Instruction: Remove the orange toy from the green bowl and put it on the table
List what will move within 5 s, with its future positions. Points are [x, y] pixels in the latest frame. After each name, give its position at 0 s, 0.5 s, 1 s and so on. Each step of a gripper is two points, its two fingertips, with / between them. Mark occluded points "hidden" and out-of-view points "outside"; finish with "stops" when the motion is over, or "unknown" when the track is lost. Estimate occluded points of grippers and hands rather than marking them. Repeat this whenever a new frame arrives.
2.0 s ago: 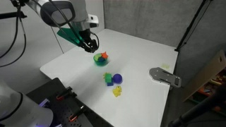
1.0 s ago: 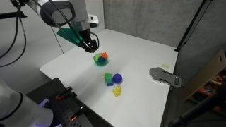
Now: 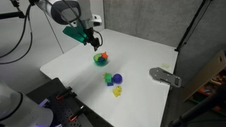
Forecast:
gripper: [95, 51]/[86, 45] [98, 50]/[89, 45] [101, 53]/[93, 49] [106, 53]/[97, 51] [106, 53]/[97, 51] [107, 54]/[99, 52] [108, 55]/[99, 54] [108, 56]/[100, 55] [109, 56]/[101, 55] [109, 57]/[103, 56] [107, 56]/[104, 56]

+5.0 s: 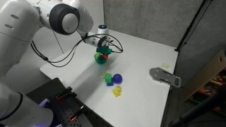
orange toy: [105, 55] [106, 52] [109, 53] [109, 58] [104, 65] [99, 72] [96, 78] [95, 84] [95, 89] [94, 93] [94, 94]
gripper: [107, 56]/[104, 56] [107, 53]/[104, 52] [112, 52]/[109, 52] [113, 60]/[109, 59] [107, 67]/[104, 66] [101, 73]/[97, 72] [97, 79]/[94, 78] [98, 86]/[94, 85] [101, 88]/[94, 87] [104, 81]/[94, 80] [104, 68]/[94, 67]

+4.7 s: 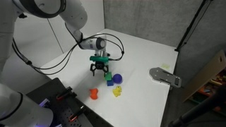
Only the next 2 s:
gripper: [105, 77]/[95, 76] [104, 63]/[95, 62] [105, 53]/[96, 51] [105, 47]/[96, 44] [101, 38]/[91, 34]

